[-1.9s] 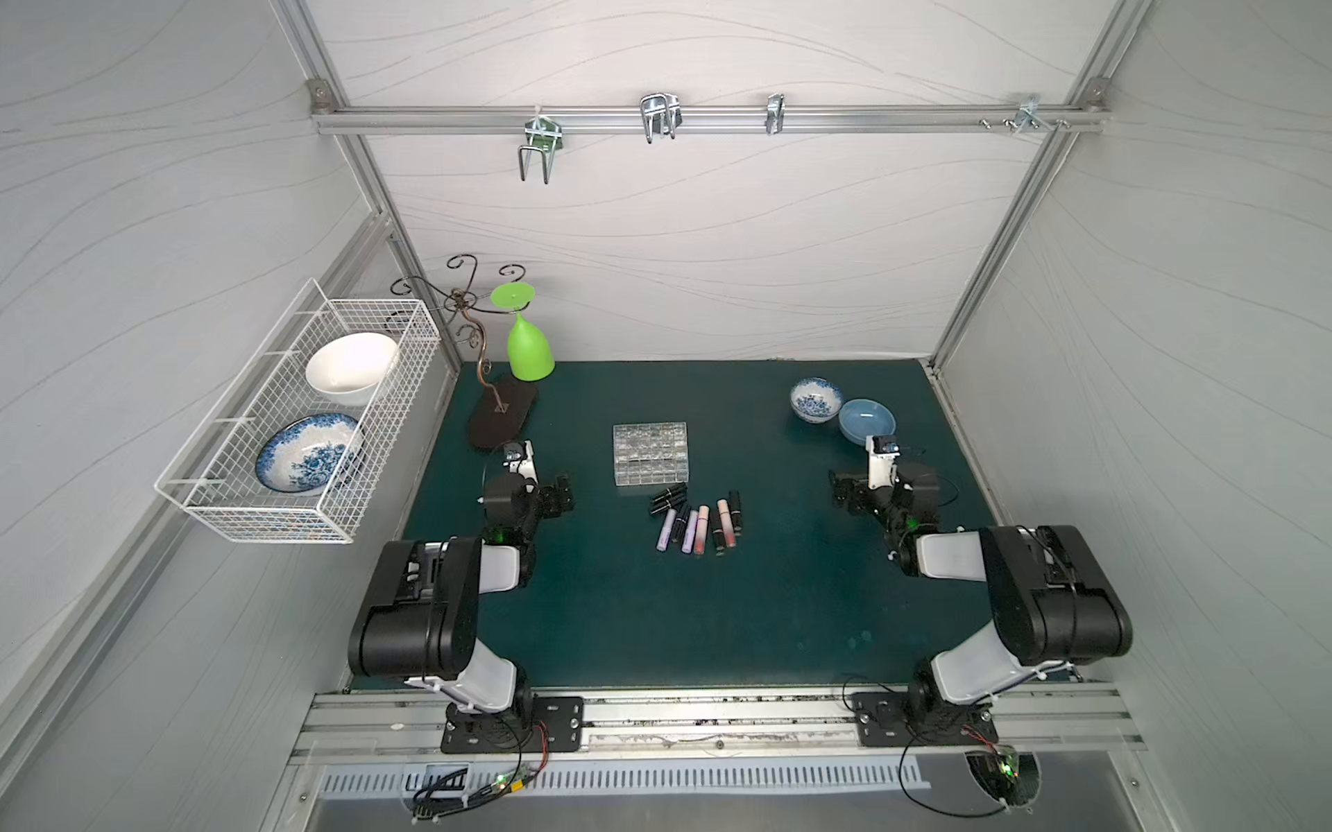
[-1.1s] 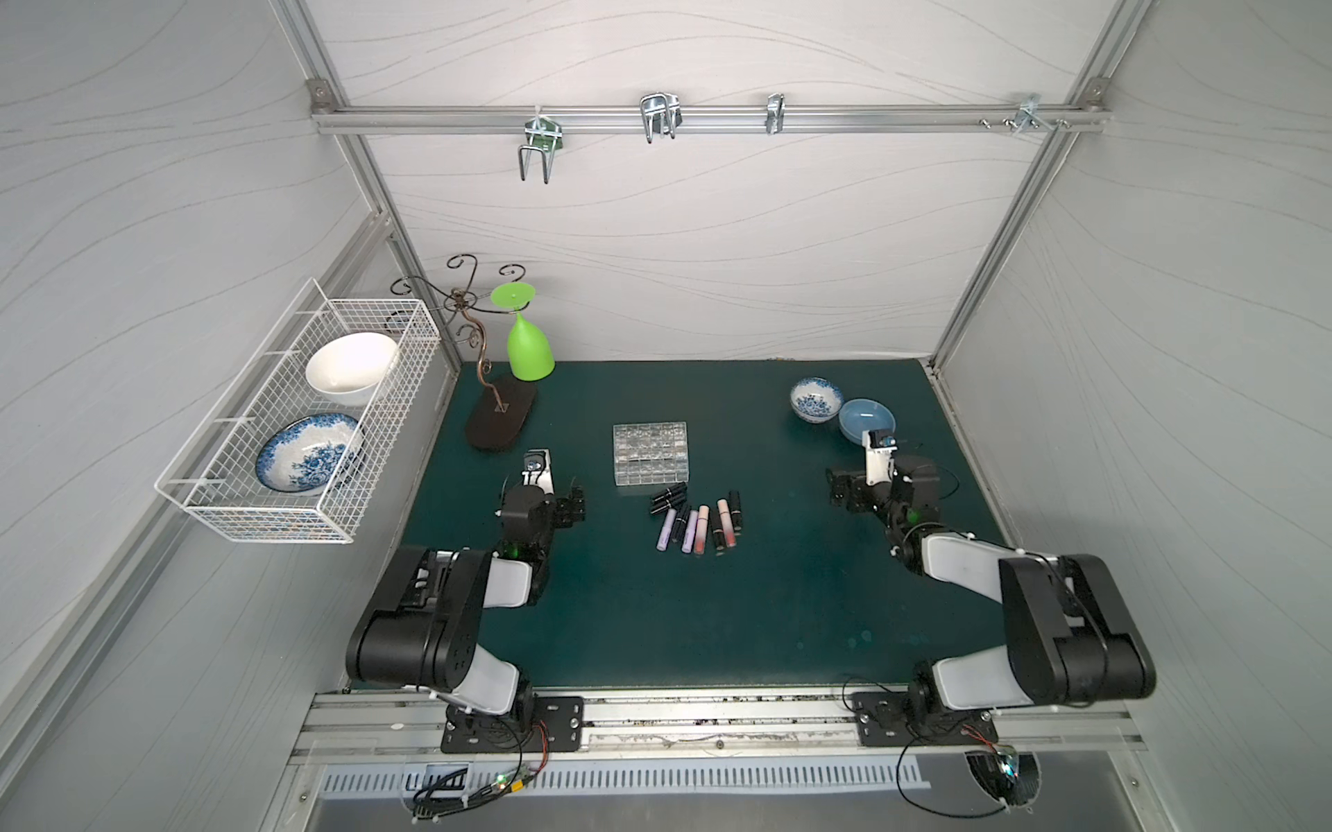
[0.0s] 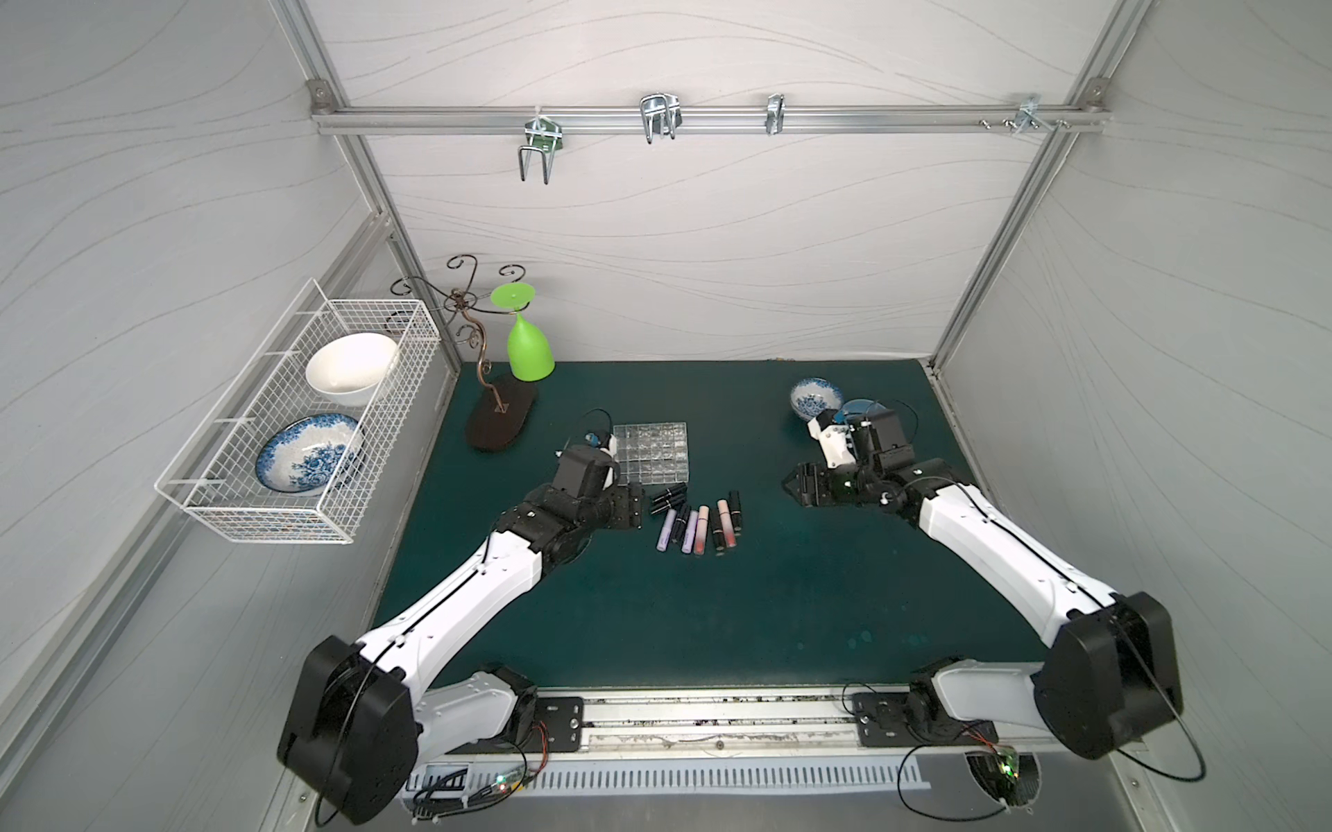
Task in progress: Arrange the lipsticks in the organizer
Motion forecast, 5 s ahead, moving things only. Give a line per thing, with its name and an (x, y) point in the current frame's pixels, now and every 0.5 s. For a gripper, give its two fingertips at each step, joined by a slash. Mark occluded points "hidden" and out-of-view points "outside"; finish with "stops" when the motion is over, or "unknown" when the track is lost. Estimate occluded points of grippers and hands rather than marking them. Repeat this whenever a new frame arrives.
left gripper: (641, 520)/(641, 489) (653, 521)/(653, 492) (658, 522)/(658, 495) (654, 523)/(654, 496) (655, 524)/(655, 497) (671, 529)/(674, 502) (719, 544)/(729, 516) (766, 560)/(785, 531) (792, 571)/(815, 540) (808, 580)/(835, 547) (812, 577)/(835, 550)
right gripper: (793, 497)/(785, 480) (761, 502)/(753, 489) (735, 505)/(728, 495) (737, 507)/(729, 499) (741, 511)/(732, 504) (756, 509)/(748, 501) (796, 496)/(789, 481) (836, 482)/(830, 461) (878, 479)/(872, 456) (914, 481)/(910, 458) (918, 483)/(914, 458)

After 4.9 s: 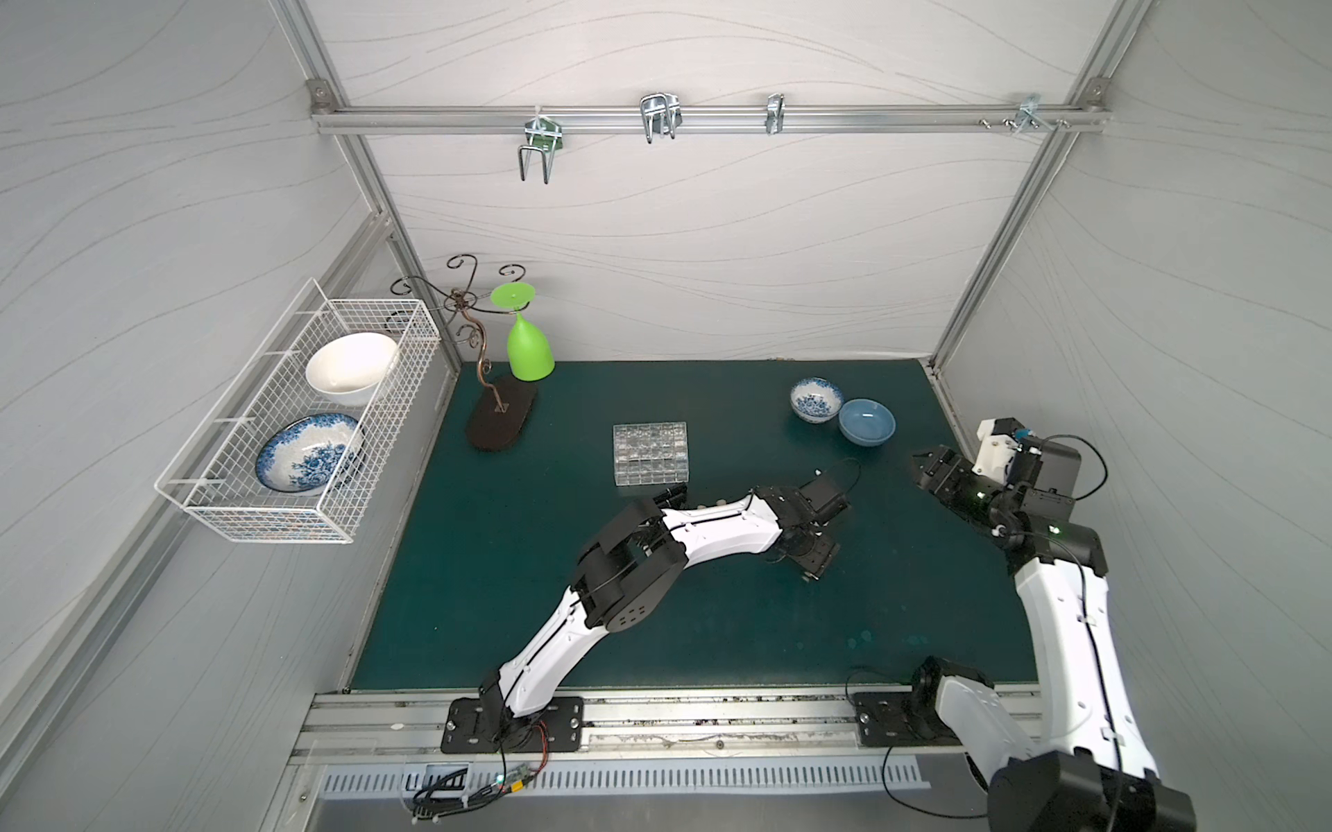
black lipstick: hidden hidden hidden hidden hidden (736, 511) (746, 509) (739, 505) (729, 493) (720, 481) (710, 464)
left gripper: (812, 578)/(837, 549) (812, 572)/(826, 553) (807, 572)/(820, 554) (796, 567)/(808, 551) (761, 545)/(766, 532) (735, 526)/(735, 516) (744, 524)/(744, 516) (737, 524)/(737, 514) (717, 523)/(717, 507) (697, 523)/(697, 499) (665, 520)/(667, 495)
right gripper: (918, 483)/(914, 458) (918, 483)/(914, 458) (911, 483)/(904, 458) (892, 483)/(884, 460) (825, 485)/(821, 470) (768, 488)/(766, 479) (751, 491)/(749, 481) (745, 491)/(745, 483) (736, 480)/(736, 472) (728, 470)/(728, 462) (713, 455)/(713, 447)

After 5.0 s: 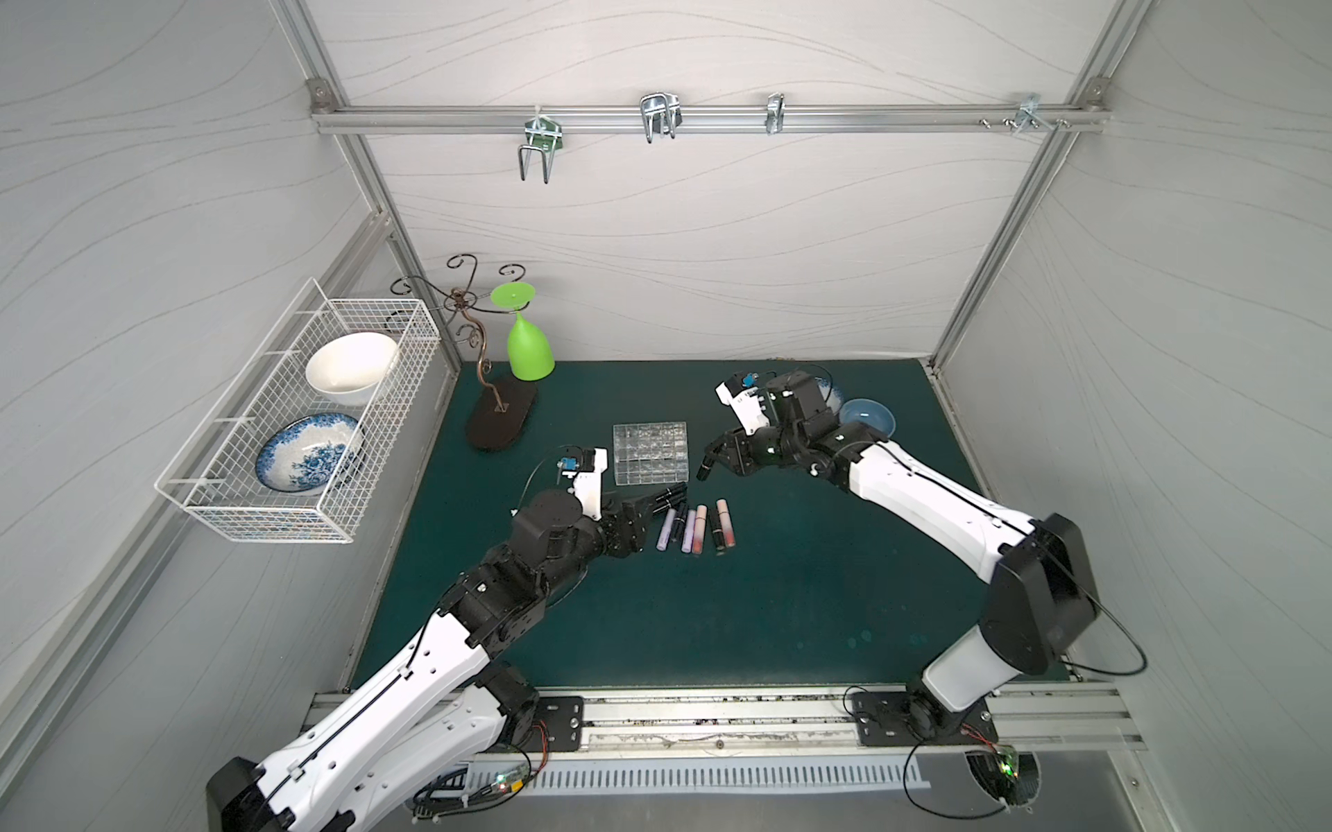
black lipstick: (710, 462) (695, 438) (684, 431) stops
coral pink lipstick: (726, 522) (726, 522) (726, 522) (726, 522) (726, 522) (726, 522) (726, 522) hidden hidden (751, 520) (755, 520)
left gripper: (662, 520)/(664, 495) (640, 527)/(645, 497) (632, 530)/(637, 497) (633, 530)/(637, 497) (662, 537)/(666, 505) (708, 547)/(714, 521) (717, 551)/(736, 544) (721, 552)/(740, 546) (724, 552)/(742, 546) stops
right gripper: (712, 453)/(712, 445) (695, 433)/(693, 426) (684, 426)/(680, 419) (681, 433)/(675, 420) (719, 447)/(711, 427) (781, 465)/(771, 440) (805, 476)/(799, 451) (803, 477)/(796, 453) (795, 485)/(788, 465) (783, 500)/(776, 484) (774, 505)/(768, 491)

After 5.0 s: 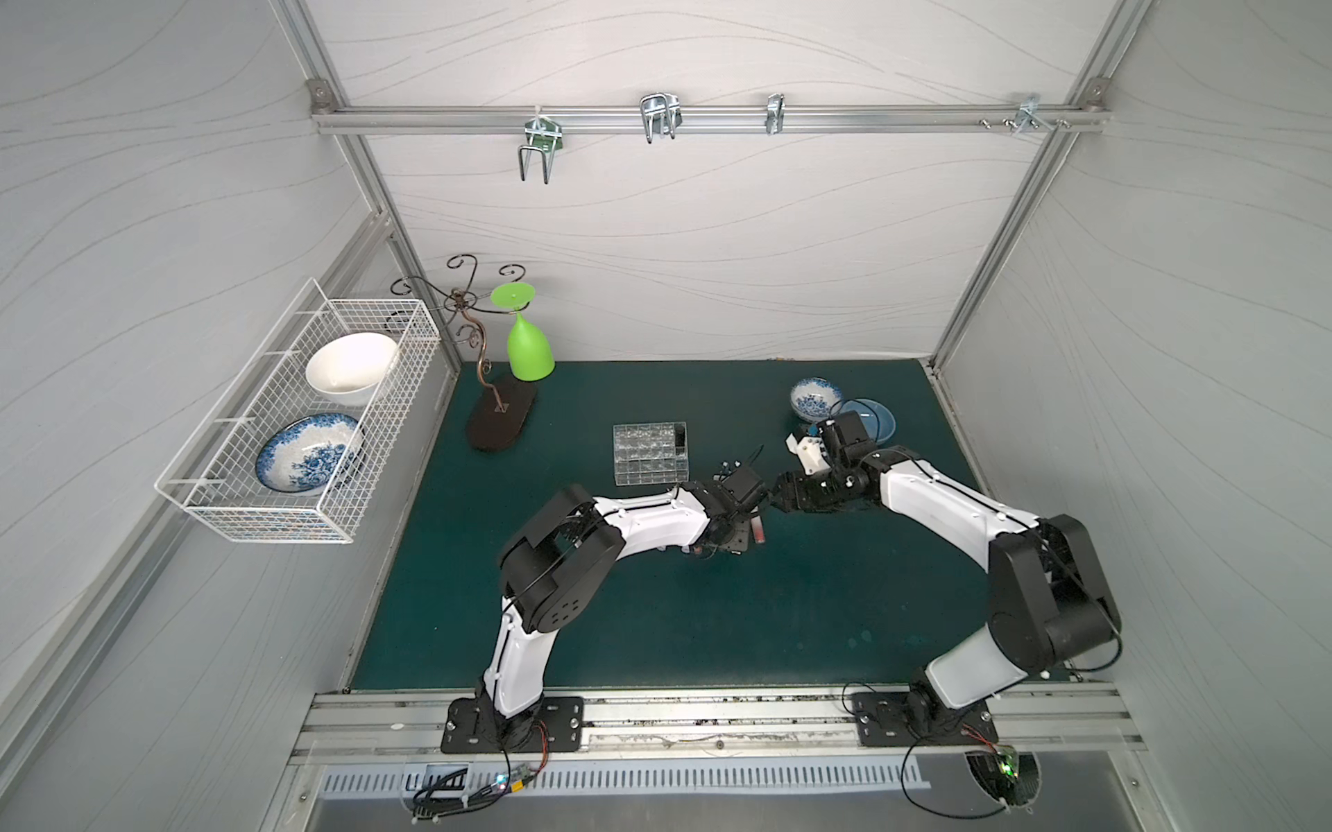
black lipstick with gold band: hidden hidden (710, 501) (728, 514) (733, 522) (716, 504) (688, 466) (675, 446) (673, 442) (670, 437) hidden
left gripper: (733, 551)/(745, 545) (728, 550)/(738, 543) (706, 528)/(708, 516) (727, 534)/(726, 524) (736, 537)/(734, 527) (696, 533)/(696, 511) (639, 542)/(641, 505) (619, 549)/(621, 506) (621, 548)/(623, 504) stops
right gripper: (774, 505)/(768, 491) (774, 505)/(766, 493) (768, 480)/(762, 464) (747, 499)/(742, 485) (733, 510)/(730, 500) (720, 492)/(718, 483) (690, 456)/(687, 448) (673, 441)/(667, 432) (671, 441)/(663, 430) (668, 441)/(658, 429) (676, 449)/(661, 430)

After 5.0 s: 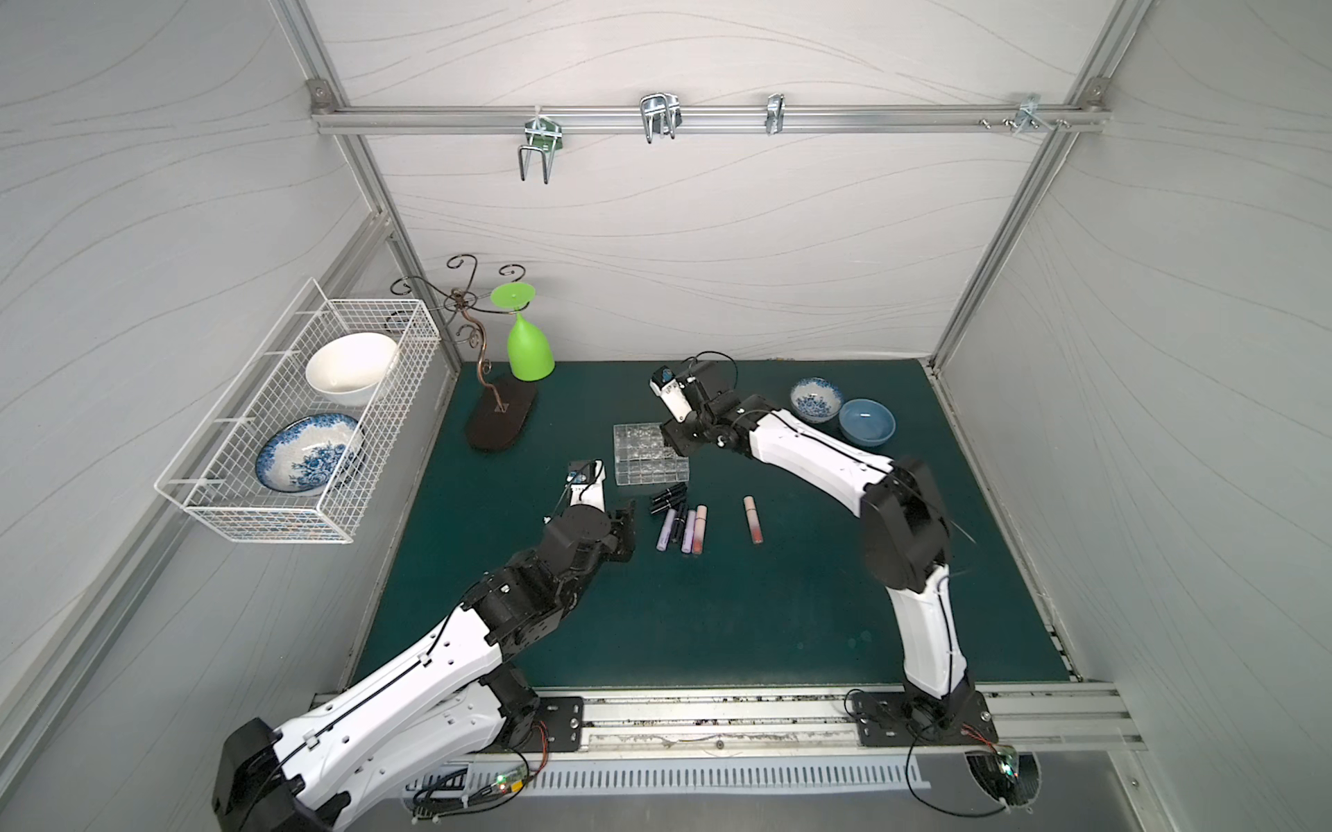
coral pink lipstick: (753, 520) (753, 520) (753, 520) hidden hidden hidden hidden (729, 510) (732, 514) (725, 516) (703, 487)
left gripper: (629, 549)/(633, 503) (674, 543)/(683, 512) (718, 538)/(736, 519) (741, 543)/(760, 533) (751, 549)/(768, 544) (756, 549)/(768, 543) (736, 537)/(742, 528) (726, 529)/(726, 519) (731, 530)/(731, 521) (726, 528)/(726, 517) (692, 527)/(695, 503)
right gripper: (676, 449)/(662, 431) (751, 470)/(739, 447) (809, 483)/(800, 460) (827, 486)/(818, 463) (826, 485)/(815, 462) (824, 485)/(814, 462) (791, 475)/(784, 459) (758, 474)/(753, 464) (737, 489)/(733, 480) (727, 493)/(725, 485) (710, 467)/(708, 459)

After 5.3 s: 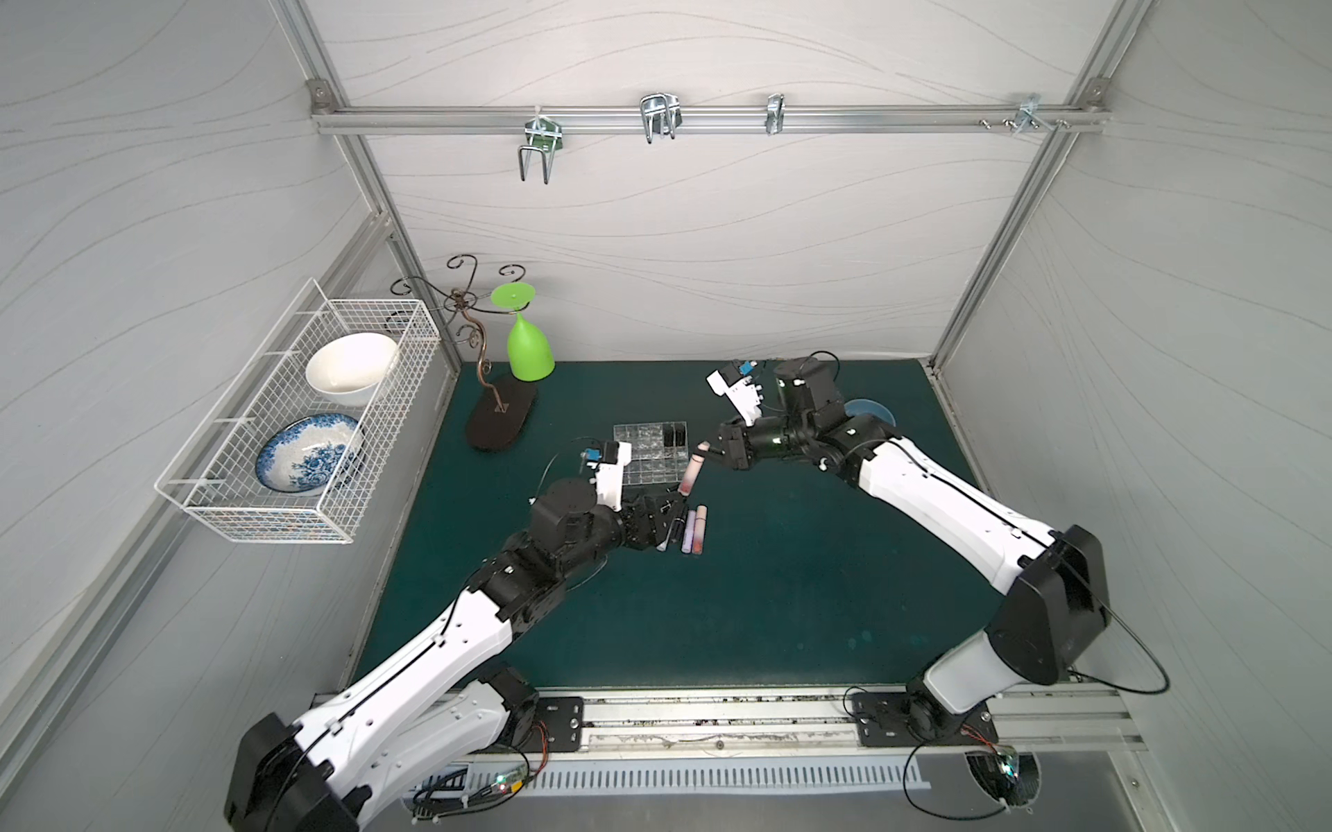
coral pink lipstick: (691, 472) (671, 431) (659, 429) (658, 433) (658, 435) hidden (658, 435) stops
left gripper: (674, 526)/(679, 495) (625, 527)/(626, 489) (622, 528)/(622, 489) (625, 528)/(625, 489) (626, 528)/(626, 491) (631, 530)/(633, 495) (674, 537)/(679, 508) (696, 553)/(712, 541) (702, 556)/(720, 549) stops
right gripper: (701, 453)/(699, 445) (670, 420)/(665, 413) (659, 416)/(652, 409) (658, 423)/(648, 413) (660, 431)/(645, 416) (664, 447)/(647, 426) (749, 476)/(737, 451) (781, 493)/(770, 468) stops

